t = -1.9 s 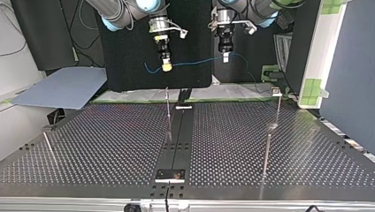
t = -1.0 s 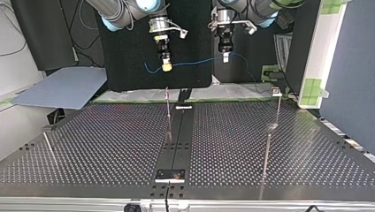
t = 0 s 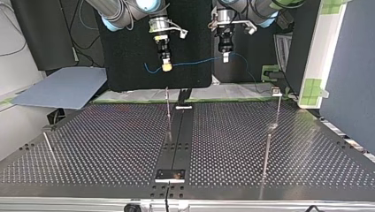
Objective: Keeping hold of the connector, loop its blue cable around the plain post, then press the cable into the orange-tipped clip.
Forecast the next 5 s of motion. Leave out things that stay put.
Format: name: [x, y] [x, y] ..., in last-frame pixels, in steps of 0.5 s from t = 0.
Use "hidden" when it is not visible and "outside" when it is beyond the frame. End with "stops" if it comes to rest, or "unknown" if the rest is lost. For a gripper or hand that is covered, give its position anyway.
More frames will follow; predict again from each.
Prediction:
blue cable: [213, 59] [213, 59] [213, 59] [213, 59] [213, 59] [214, 57] [216, 53] [217, 52] [216, 60] [215, 68] [214, 80]
robot's left gripper: [226, 61] [226, 61] [226, 61] [226, 61] [226, 61] [226, 62] [227, 61] [233, 54] [234, 59] [240, 63] [252, 76]
robot's right gripper: [168, 67] [168, 67] [168, 67] [168, 67] [168, 67] [167, 67] [168, 67] [176, 56] [178, 57] [177, 67] [166, 90]

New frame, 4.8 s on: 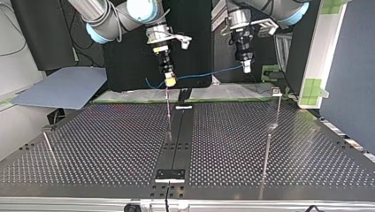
blue cable: [214, 73] [214, 91] [219, 109] [231, 126] [239, 143] [246, 154] [246, 153] [241, 147] [238, 144] [237, 141] [235, 134]
robot's left gripper: [247, 71] [257, 84] [274, 104] [296, 129] [304, 153] [315, 179] [320, 179] [297, 165] [288, 155] [284, 150] [269, 145]
robot's right gripper: [172, 80] [154, 104] [156, 120] [168, 131] [168, 145] [175, 141] [177, 138] [179, 134] [182, 130] [184, 120] [188, 112]

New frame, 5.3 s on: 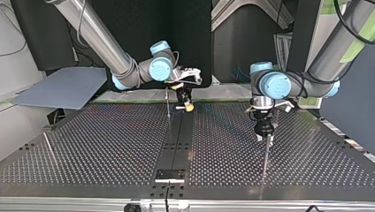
blue cable: [233, 130] [233, 128] [233, 128] [231, 124] [230, 122] [228, 122] [226, 121] [225, 121] [223, 120] stops
robot's left gripper: [266, 143] [266, 144] [266, 144] [266, 144] [264, 143] [263, 142] [263, 142] [263, 142] [262, 141] [261, 139] [257, 138]
robot's right gripper: [189, 106] [192, 96] [186, 86] [178, 74] [170, 60] [169, 64] [163, 68] [155, 72] [149, 70] [150, 61] [145, 65]

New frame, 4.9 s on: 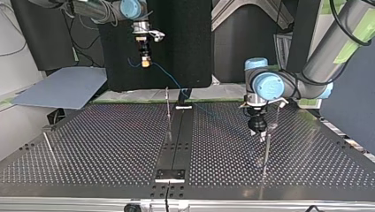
blue cable: [221, 121] [221, 124] [224, 122] [226, 122] [227, 121] [229, 120] stops
robot's left gripper: [258, 138] [256, 137] [257, 136] [261, 134] [272, 129] [276, 133] [284, 132] [280, 127] [279, 121] [271, 121] [284, 125]
robot's right gripper: [147, 64] [141, 68] [149, 68] [152, 67] [153, 68] [154, 67] stops

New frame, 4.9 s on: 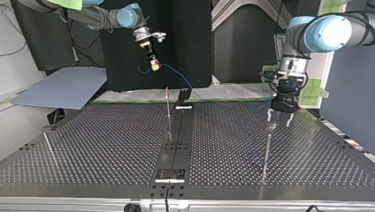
robot's left gripper: [280, 122] [302, 137] [304, 148] [284, 154] [280, 148] [290, 135] [291, 122] [289, 119] [276, 122] [249, 122] [228, 124]

